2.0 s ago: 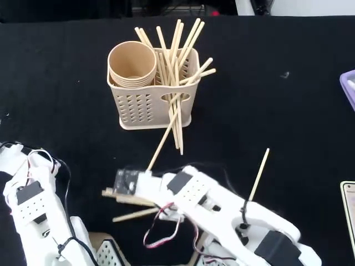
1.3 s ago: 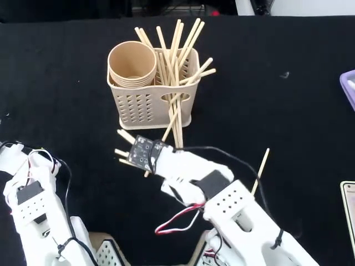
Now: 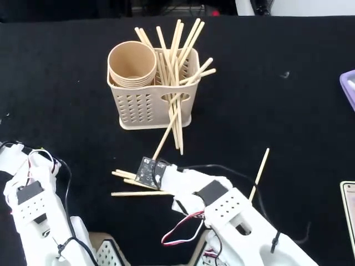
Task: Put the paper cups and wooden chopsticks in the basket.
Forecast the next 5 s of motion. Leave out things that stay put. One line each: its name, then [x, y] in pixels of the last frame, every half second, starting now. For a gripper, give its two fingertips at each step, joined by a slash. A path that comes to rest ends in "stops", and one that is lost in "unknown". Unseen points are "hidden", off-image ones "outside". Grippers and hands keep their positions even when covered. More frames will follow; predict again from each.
wooden chopstick: [164, 193] [156, 163] [159, 96] [163, 55] [169, 55] [175, 55] [181, 93] [176, 100] [178, 103] [179, 106] [180, 108]
left gripper: [33, 151]/[39, 149] [33, 151]/[39, 149] [35, 151]/[41, 148] [37, 151]/[42, 148] [37, 150]/[43, 148] [38, 150]/[43, 147] stops
right gripper: [167, 196]/[171, 187] [162, 168]/[165, 163] [160, 100]/[166, 96] [161, 56]/[168, 52] [165, 46]/[172, 43] [169, 37]/[176, 35] [170, 36]/[186, 33] [200, 89]/[214, 83] [184, 133]/[195, 124] [168, 176]/[175, 165] [165, 185]/[169, 178]

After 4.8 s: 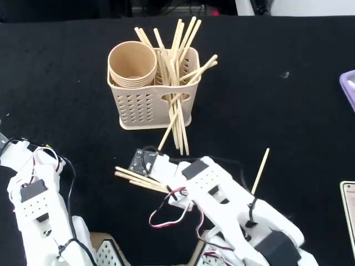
wooden chopstick: [164, 186] [172, 171] [166, 149] [160, 160] [170, 184] [165, 185] [165, 185] [164, 186] [160, 182] [157, 174] [158, 181]
wooden chopstick: [165, 188] [162, 170] [161, 151] [158, 161] [158, 184] [161, 205] stops
wooden chopstick: [181, 196] [179, 177] [179, 162] [173, 170] [174, 188] [170, 190] [170, 190] [170, 190] stops
right gripper: [163, 192]/[167, 184] [167, 175]/[171, 169] [167, 158]/[172, 152] [168, 170]/[172, 164] [164, 190]/[168, 182] [171, 193]/[176, 185] [162, 193]/[168, 181] [158, 191]/[163, 181] [159, 183]/[161, 178] [157, 177]/[160, 172] [157, 183]/[159, 178]

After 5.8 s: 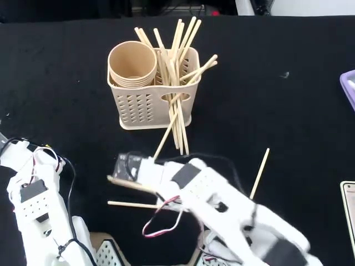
wooden chopstick: [160, 192] [174, 122] [178, 58] [184, 35] [183, 43] [176, 52] stops
wooden chopstick: [168, 194] [179, 128] [180, 65] [184, 43] [188, 53] [189, 63] stops
right gripper: [157, 193]/[159, 188] [167, 122]/[175, 116] [171, 55]/[182, 53] [177, 30]/[188, 29] [182, 35]/[193, 33] [187, 49]/[203, 43] [221, 96]/[238, 92] [256, 158]/[272, 160] [257, 167]/[269, 170] [245, 169]/[250, 169] [210, 168]/[214, 166]

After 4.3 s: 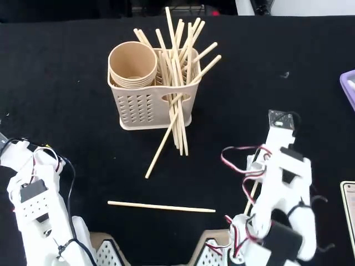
wooden chopstick: [161, 207] [161, 207] [161, 207] [161, 207] [161, 207] [161, 208] [161, 211] [169, 137] [179, 42] [186, 28] [193, 33]
wooden chopstick: [255, 188] hidden hidden hidden hidden hidden [169, 211] [173, 139] [177, 49] [181, 37] [184, 44]
right gripper: [258, 169]/[264, 171] [224, 168]/[229, 167] [190, 167]/[193, 164] [163, 176]/[165, 170] [146, 199]/[149, 189] [146, 209]/[147, 203] [147, 213]/[148, 207] [158, 137]/[163, 133] [171, 42]/[182, 40] [175, 29]/[190, 26] [177, 36]/[197, 32]

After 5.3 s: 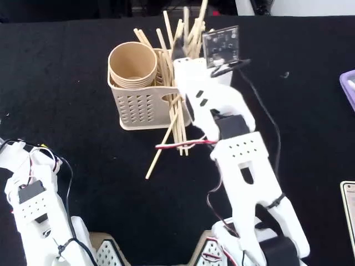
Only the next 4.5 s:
wooden chopstick: [186, 49] [185, 58] stops
left gripper: [36, 148]/[42, 145] [36, 148]/[42, 145] [51, 140]/[57, 139] [73, 147]/[79, 147] [93, 167]/[98, 168] stops
right gripper: [178, 40]/[201, 35] [205, 67]/[216, 62] [228, 114]/[233, 113] [227, 145]/[232, 144] [223, 166]/[228, 165] stops

